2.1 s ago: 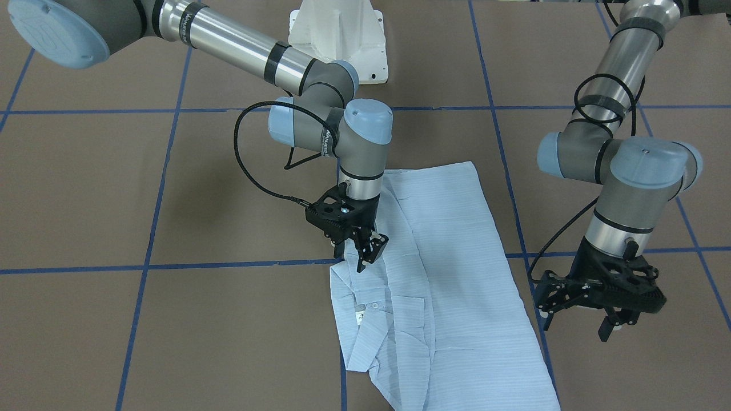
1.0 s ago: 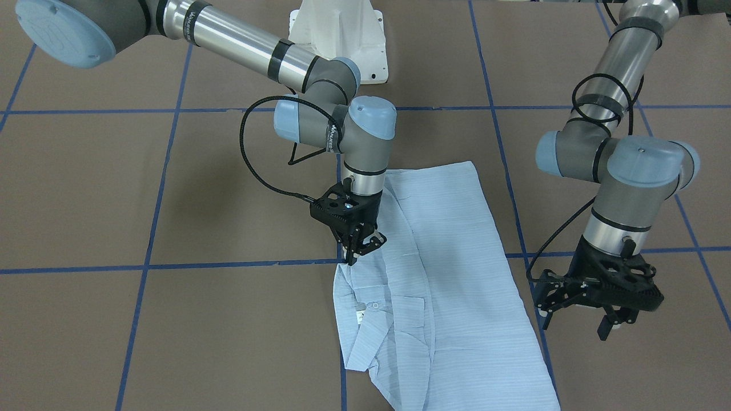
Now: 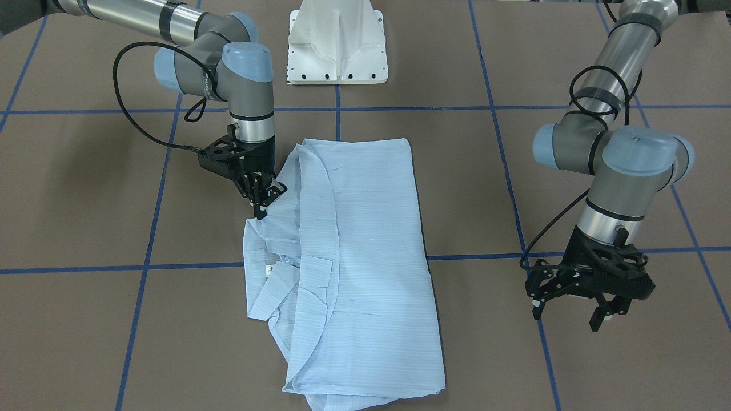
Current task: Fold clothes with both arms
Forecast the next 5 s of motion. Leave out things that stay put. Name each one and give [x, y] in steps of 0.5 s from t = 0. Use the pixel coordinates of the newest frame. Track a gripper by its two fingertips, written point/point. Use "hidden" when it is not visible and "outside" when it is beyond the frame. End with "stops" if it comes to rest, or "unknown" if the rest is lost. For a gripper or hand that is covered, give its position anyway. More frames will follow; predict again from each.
robot's left gripper: [589, 328]/[537, 317] [588, 324]/[535, 312] [588, 322]/[536, 310] [587, 320]/[535, 309] [586, 320]/[534, 308] [585, 319]/[533, 307] [584, 319]/[532, 307] [574, 313]/[523, 301] [545, 289]/[497, 276] [455, 206]/[417, 188] [426, 156]/[392, 142]
robot's right gripper: [261, 218]/[261, 217] [271, 217]/[251, 211] [325, 230]/[285, 217] [340, 230]/[301, 217] [338, 231]/[300, 218] [330, 229]/[293, 216] [304, 226]/[266, 214] [236, 222]/[193, 213] [223, 187]/[173, 180] [232, 169]/[185, 167] [242, 163]/[202, 161]

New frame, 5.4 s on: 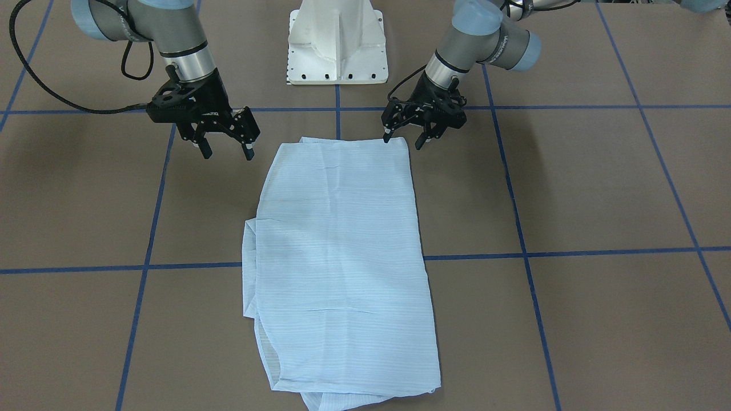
robot's left gripper: [417, 148]/[386, 141] [413, 147]/[388, 143] [406, 145]/[386, 142] [395, 144]/[387, 142] [386, 141]/[386, 141] stops
robot's right gripper: [250, 159]/[211, 158] [251, 158]/[213, 157] [251, 158]/[213, 157] [252, 157]/[214, 156] [268, 151]/[233, 145] [301, 132]/[274, 120] [315, 141]/[293, 127] [317, 147]/[299, 135] [315, 151]/[298, 139] [315, 151]/[300, 141] [310, 148]/[308, 146]

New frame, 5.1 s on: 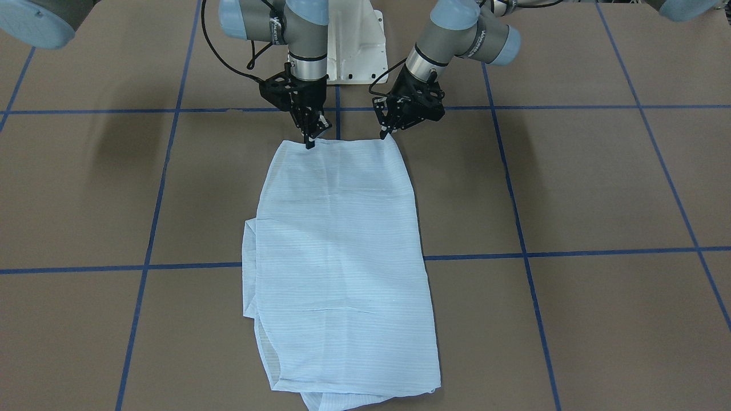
light blue shirt: [344, 272] [340, 240] [336, 209] [331, 177] [333, 193] [334, 212] [336, 223] stops
robot's left gripper: [382, 138]/[382, 138] [373, 113]/[373, 113] [372, 57]/[372, 57] [375, 55]/[374, 55] [386, 118]/[386, 118] [395, 190]/[394, 190] [402, 243]/[402, 243] [413, 263]/[413, 263] [438, 265]/[410, 260] [511, 222]/[467, 207] [620, 167]/[572, 148]
robot's right gripper: [310, 147]/[309, 147] [306, 127]/[306, 127] [293, 61]/[292, 61] [286, 61]/[286, 61] [296, 125]/[296, 125] [302, 179]/[302, 179] [315, 232]/[315, 232] [315, 256]/[314, 256] [321, 268]/[296, 258] [234, 244]/[186, 236] [31, 206]/outside

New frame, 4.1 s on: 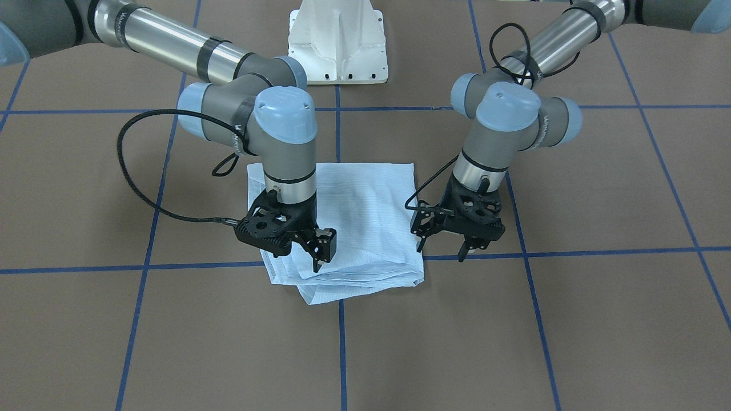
robot's left gripper: [454, 259]/[421, 251] [535, 202]/[490, 185] [666, 162]/[614, 143] outside/[721, 137] outside outside outside outside outside outside outside
robot's right gripper: [315, 268]/[279, 255] [184, 230]/[131, 226] outside outside outside stops

